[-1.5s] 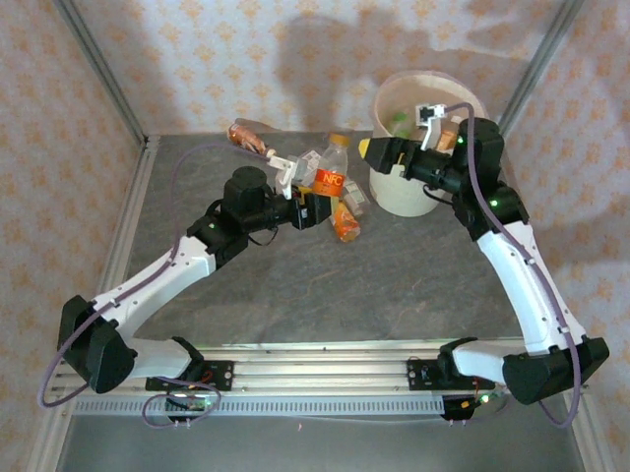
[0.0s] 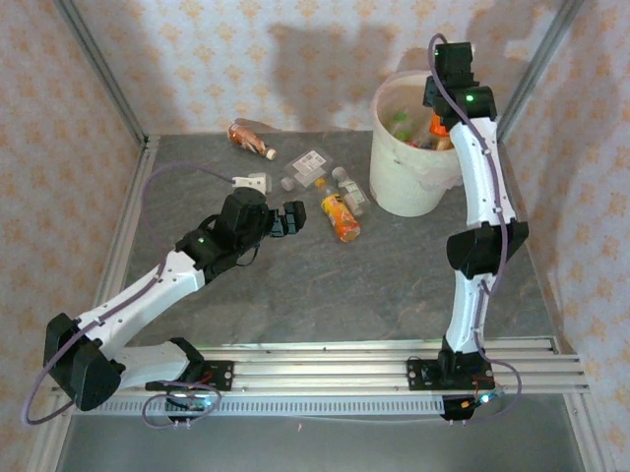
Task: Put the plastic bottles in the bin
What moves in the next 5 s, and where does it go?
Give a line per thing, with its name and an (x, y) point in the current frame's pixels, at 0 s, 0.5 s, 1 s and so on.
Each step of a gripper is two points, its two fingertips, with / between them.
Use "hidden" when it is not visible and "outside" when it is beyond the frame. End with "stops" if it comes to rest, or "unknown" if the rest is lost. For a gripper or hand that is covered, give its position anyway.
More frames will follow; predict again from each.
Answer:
clear NFC bottle with red-orange label: (439, 121) (434, 126) (429, 130) (424, 135) (424, 135) (424, 135) (424, 135) hidden (424, 135) stops
orange drink bottle with yellow label: (338, 211) (338, 211) (338, 211) (338, 211) (337, 214) (334, 219) (332, 189) (358, 111) (408, 77) (414, 86) (404, 106)
robot's left gripper: (263, 208)/(299, 206) (258, 209)/(293, 204) (232, 220)/(265, 205) (218, 228)/(249, 208) (208, 236)/(239, 215) (208, 237)/(239, 217) (209, 238)/(240, 218) (213, 234)/(244, 215) stops
robot's right gripper: (439, 89)/(463, 91) (436, 96)/(476, 99) (345, 141)/(383, 134) (302, 197)/(333, 188) (306, 203)/(336, 194) (306, 217)/(333, 207) (308, 204)/(327, 196) (337, 85)/(361, 81) (408, 42)/(431, 46) (396, 80)/(416, 85) (394, 85)/(425, 95)

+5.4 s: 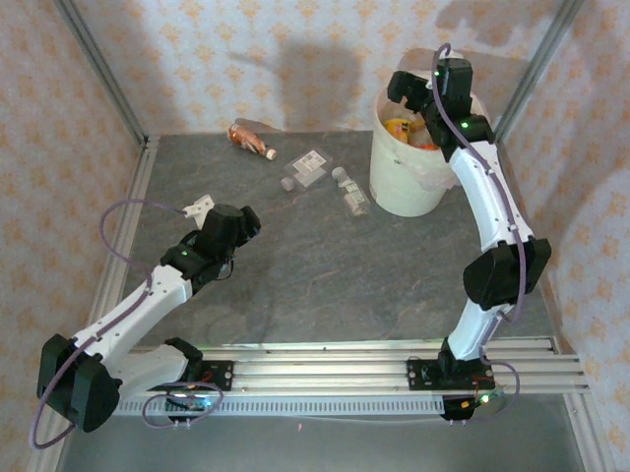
slim clear bottle with green neck band: (351, 193) (351, 193) (351, 193) (348, 194) (345, 195) (343, 197) (342, 192) (336, 167) (365, 135) (425, 92) (444, 86)
robot's left gripper: (215, 234)/(246, 215) (216, 235)/(247, 216) (219, 236)/(249, 216) (216, 237)/(246, 216) (214, 238)/(244, 217) (211, 239)/(241, 217) (209, 242)/(239, 221) (219, 233)/(251, 216) (232, 222)/(265, 207) (229, 223)/(261, 207) (227, 225)/(260, 209)
robot's right gripper: (399, 80)/(434, 92) (399, 83)/(437, 93) (309, 141)/(345, 122) (301, 193)/(330, 174) (328, 182)/(357, 169) (333, 212)/(361, 202) (340, 214)/(356, 209) (333, 183)/(351, 179) (340, 133)/(357, 130) (421, 80)/(438, 88) (434, 82)/(449, 95)

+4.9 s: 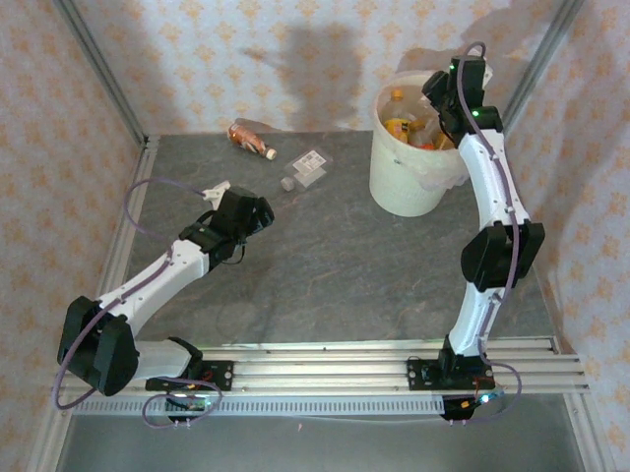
slim clear bottle with green neck band: (446, 87) (432, 85) (422, 106) (422, 109) (427, 107) (429, 106) stops
square clear bottle with white label: (307, 169) (307, 169) (307, 169) (307, 169) (307, 169) (307, 169) (307, 169) (306, 166) (301, 164) (299, 215) (303, 243)
robot's left gripper: (228, 224)/(261, 208) (222, 230)/(255, 214) (224, 229)/(257, 213) (237, 219)/(270, 206) (239, 218)/(273, 207) (267, 182)/(300, 185) (283, 167)/(311, 180) (286, 160)/(313, 175) (282, 165)/(308, 177) (277, 211)/(305, 226) (285, 253)/(315, 268)
robot's right gripper: (435, 84)/(449, 97) (422, 93)/(443, 86) (418, 99)/(448, 72) (428, 75)/(468, 58) (432, 91)/(467, 70) (432, 80)/(476, 70) (406, 118)/(444, 116) (411, 135)/(451, 132) (413, 142)/(453, 139) (393, 169)/(427, 167) (382, 196)/(412, 199)

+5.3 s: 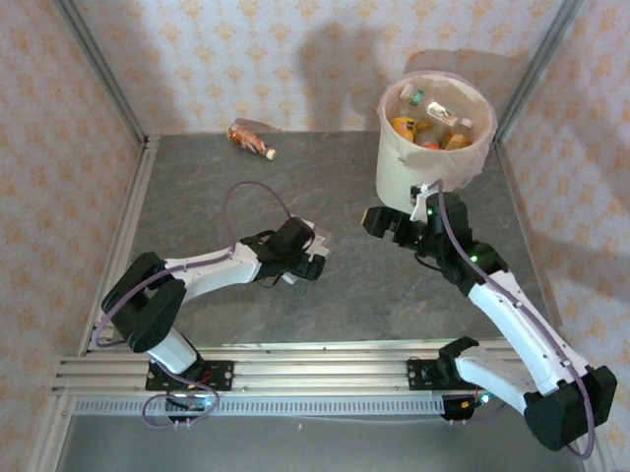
square clear bottle with white label: (306, 255) (317, 252) (320, 250) (323, 248) (331, 221) (394, 137) (449, 118) (450, 138) stops
robot's left gripper: (285, 252)/(316, 264) (295, 251)/(323, 259) (300, 251)/(327, 259) (301, 250)/(328, 258) (298, 223)/(326, 232) (237, 202)/(274, 195) (231, 209)/(267, 199) (233, 212)/(270, 202) (233, 212)/(270, 202) (231, 216)/(268, 204) (229, 220)/(265, 207)
robot's right gripper: (367, 215)/(395, 224) (345, 224)/(362, 248) (332, 233)/(348, 258) (328, 236)/(336, 250) (335, 218)/(345, 230) (401, 100)/(414, 110) (456, 90)/(476, 108) (464, 95)/(500, 111) (434, 114)/(466, 129) (433, 108)/(465, 125) (404, 120)/(435, 133)

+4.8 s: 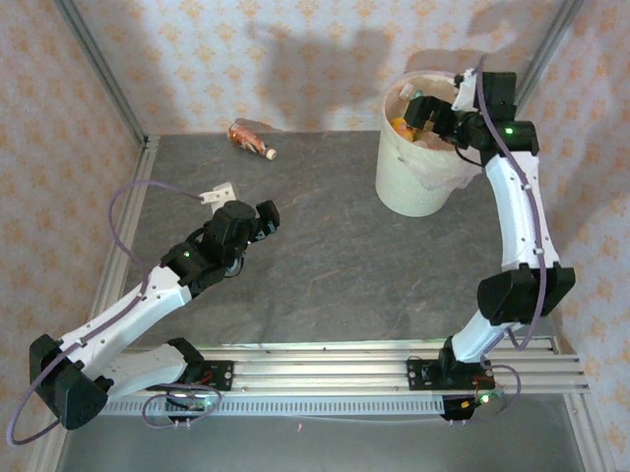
brown coffee bottle: (250, 141) (250, 141) (250, 141) (250, 141) (250, 141) (250, 141) (243, 139) (234, 138) stops
robot's left gripper: (231, 218)/(267, 206) (227, 223)/(262, 209) (224, 203)/(257, 185) (245, 170)/(275, 154) (254, 154)/(281, 140) (252, 158)/(277, 149) (245, 164)/(266, 153) (247, 159)/(260, 153) (245, 156)/(259, 150) (240, 157)/(266, 145) (234, 157)/(249, 148)
robot's right gripper: (410, 113)/(441, 126) (408, 115)/(440, 128) (377, 133)/(408, 137) (348, 182)/(380, 175) (345, 176)/(378, 169) stops

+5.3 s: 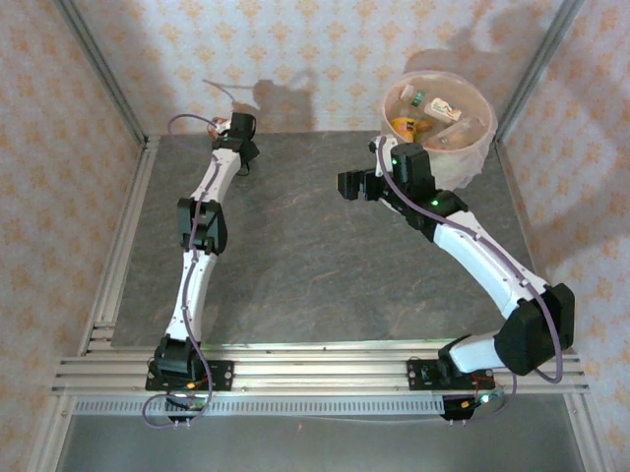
brown coffee bottle: (228, 136) (242, 157) (285, 159) (320, 168) (339, 179) (385, 131) (418, 104) (409, 117) (402, 125) stops
robot's left gripper: (234, 158)/(244, 152) (248, 176)/(258, 174) (279, 182)/(289, 182) (313, 199)/(319, 203) (326, 205)/(332, 209) (313, 190)/(337, 200) (276, 186)/(309, 187) (275, 192)/(308, 191) (272, 196)/(305, 193) (205, 200)/(242, 187) (150, 242)/(187, 225)
robot's right gripper: (343, 176)/(376, 169) (349, 170)/(383, 168) (337, 155)/(361, 166) (317, 155)/(334, 165) (330, 155)/(340, 162) (371, 110)/(384, 115) (423, 66)/(442, 68) (400, 103)/(432, 97) (410, 91)/(448, 91) (444, 125)/(489, 130) (444, 209)/(482, 219)

